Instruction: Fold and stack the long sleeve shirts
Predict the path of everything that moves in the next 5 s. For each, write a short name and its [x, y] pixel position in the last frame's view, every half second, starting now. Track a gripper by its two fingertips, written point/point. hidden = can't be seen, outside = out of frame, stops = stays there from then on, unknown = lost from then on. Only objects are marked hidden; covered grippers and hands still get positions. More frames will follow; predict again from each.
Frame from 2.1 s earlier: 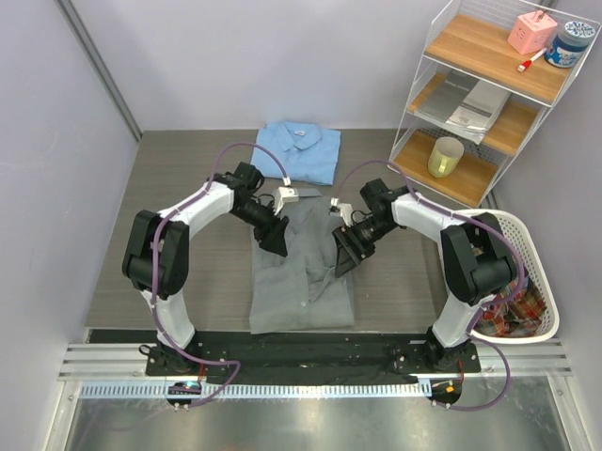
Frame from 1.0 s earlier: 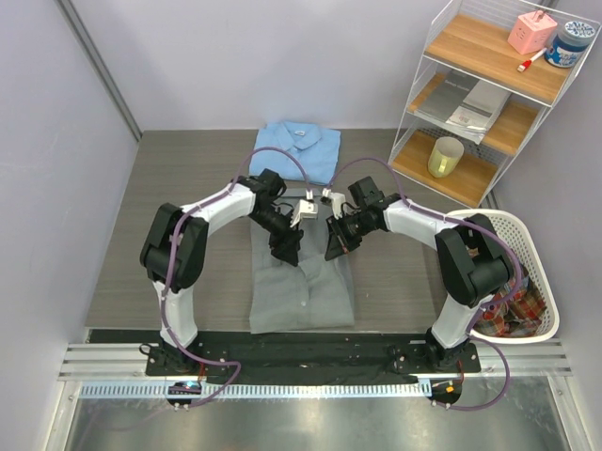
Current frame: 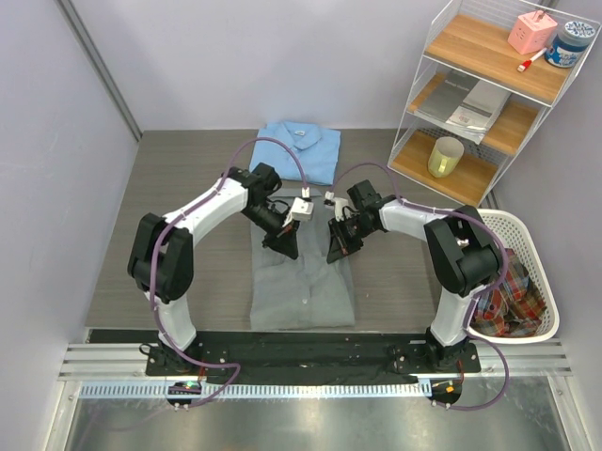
robot's left gripper: [298, 258]/[298, 258] [300, 253]/[298, 266] [300, 261]/[300, 261] [309, 255]/[309, 255] [280, 235]/[289, 248] [257, 277]/[277, 270] [252, 302]/[272, 286] [276, 295]/[289, 282] [278, 289]/[282, 285] [257, 297]/[266, 292] [261, 285]/[273, 279]
robot's right gripper: [329, 261]/[329, 261] [330, 261]/[330, 261] [331, 258]/[331, 258] [331, 257]/[331, 257] [331, 247]/[348, 245] [340, 283]/[358, 292] [334, 283]/[348, 295] [326, 285]/[336, 295] [331, 290]/[331, 291] [332, 289]/[339, 292] [331, 274]/[341, 277]

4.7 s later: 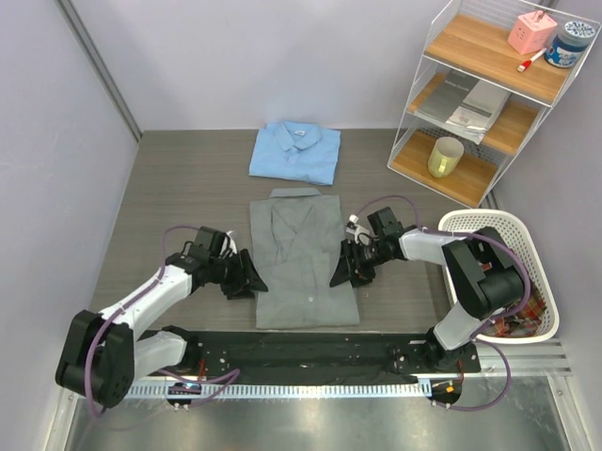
robot's left gripper: [255, 294]/[267, 287] [264, 282]/[272, 278] [265, 268]/[266, 268] [246, 261]/[259, 261] [273, 289]/[282, 284] [271, 273]/[282, 266] [254, 249]/[268, 241] [240, 243]/[257, 233] [235, 243]/[253, 233] stops
robot's right gripper: [331, 284]/[341, 287] [331, 272]/[337, 274] [333, 264]/[333, 264] [339, 257]/[352, 257] [321, 290]/[326, 291] [320, 278]/[327, 280] [294, 294]/[297, 294] [288, 305]/[295, 306] [272, 315]/[276, 316] [275, 305]/[279, 304] [309, 314]/[316, 319]

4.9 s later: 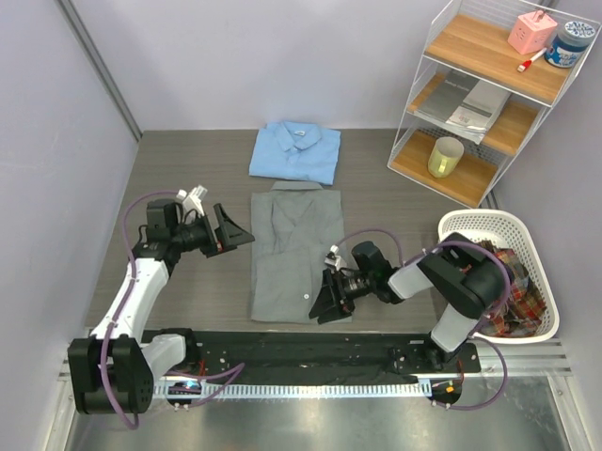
grey long sleeve shirt: [299, 256] [296, 253] [295, 253] [295, 253] [295, 253] [298, 257] [306, 287] [303, 273] [302, 276] [303, 293] [304, 309]
robot's left gripper: [236, 245]/[253, 236] [235, 217]/[254, 225] [269, 290]/[262, 326] [289, 304]/[283, 323] [293, 308]/[289, 323] [292, 314]/[292, 314] [302, 328]/[301, 328] [304, 265]/[304, 265] [296, 266]/[296, 266] [301, 308]/[301, 308] [305, 295]/[299, 307]
robot's right gripper: [310, 316]/[319, 321] [298, 291]/[303, 294] [288, 280]/[292, 280] [288, 280]/[291, 280] [288, 280]/[291, 280] [288, 280]/[293, 280] [295, 240]/[301, 238] [315, 225]/[322, 225] [316, 222]/[322, 222] [321, 229]/[325, 230] [316, 258]/[319, 258]

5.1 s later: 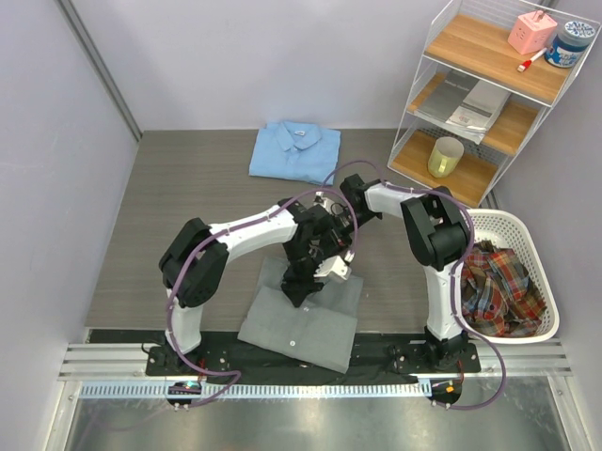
grey long sleeve shirt: [304, 311] [304, 311] [306, 305] [306, 296] [307, 293] [307, 292] [307, 292] [307, 291] [309, 284] [314, 272] [316, 272]
robot's left gripper: [306, 294]/[299, 307] [302, 302]/[300, 306] [307, 281]/[306, 281] [309, 263]/[309, 263] [306, 253]/[304, 258] [282, 224]/[281, 237] [286, 238]/[285, 249] [285, 250]/[285, 251] [287, 236]/[287, 236] [289, 235]/[289, 235] [285, 231]/[286, 237]
robot's right gripper: [317, 260]/[320, 261] [320, 265]/[322, 266] [320, 266]/[322, 266] [320, 265]/[322, 265] [319, 251]/[324, 251] [341, 249]/[349, 247] [345, 267]/[351, 265] [347, 269]/[347, 268] [349, 260]/[349, 260] [352, 248]/[352, 248] [352, 244]/[352, 244]

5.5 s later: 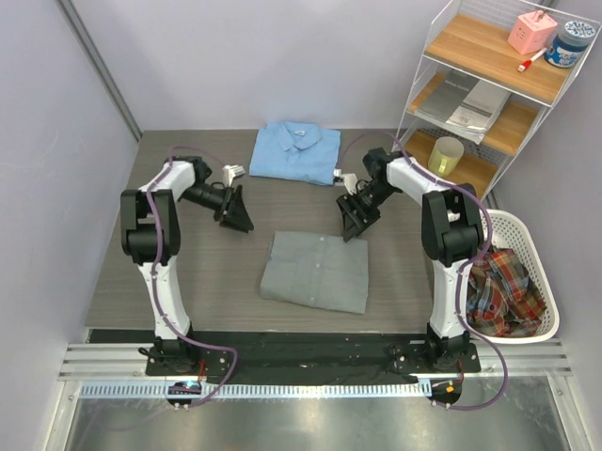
robot's left gripper: [252, 231]/[256, 229] [269, 241]/[269, 241] [269, 247]/[269, 247] [269, 246]/[269, 245] [273, 240]/[273, 240] [272, 248]/[272, 248] [272, 248]/[272, 248] [232, 227]/[249, 216] [233, 174]/[250, 191] [289, 278]/[301, 274] [277, 276]/[289, 259]
robot's right gripper: [344, 240]/[354, 234] [298, 230]/[305, 222] [286, 236]/[292, 229] [283, 240]/[285, 237] [283, 240]/[285, 238] [280, 236]/[280, 236] [275, 232]/[275, 232] [278, 229]/[280, 227] [292, 192]/[307, 179] [297, 279]/[310, 284] [316, 278]/[328, 290]

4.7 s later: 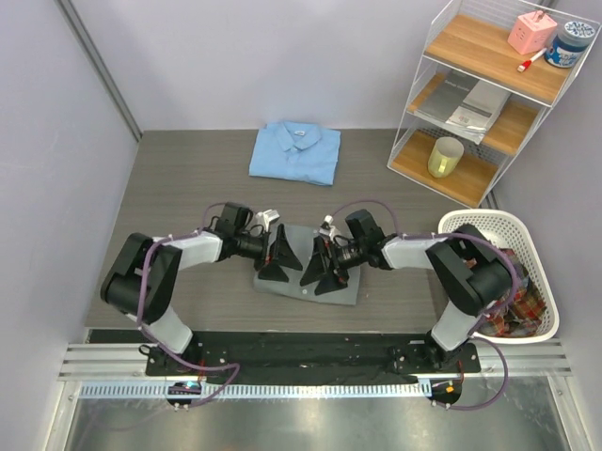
grey long sleeve shirt: [309, 264] [311, 261] [312, 258] [313, 255] [313, 255] [313, 255] [314, 250] [306, 246] [305, 267] [308, 281] [308, 281]
robot's left gripper: [288, 278]/[301, 266] [274, 272]/[286, 259] [294, 252]/[308, 242] [281, 236]/[293, 226] [281, 223]/[294, 211] [279, 229]/[290, 223] [283, 293]/[297, 280] [248, 226]/[259, 220] [222, 246]/[234, 233] [246, 287]/[260, 272] [263, 283]/[272, 266]
robot's right gripper: [302, 283]/[315, 291] [324, 269]/[337, 279] [317, 243]/[330, 252] [320, 216]/[331, 225] [317, 210]/[328, 220] [330, 201]/[343, 208] [321, 264]/[336, 275] [317, 244]/[328, 230] [321, 254]/[318, 230] [313, 276]/[321, 260] [309, 269]/[322, 259]

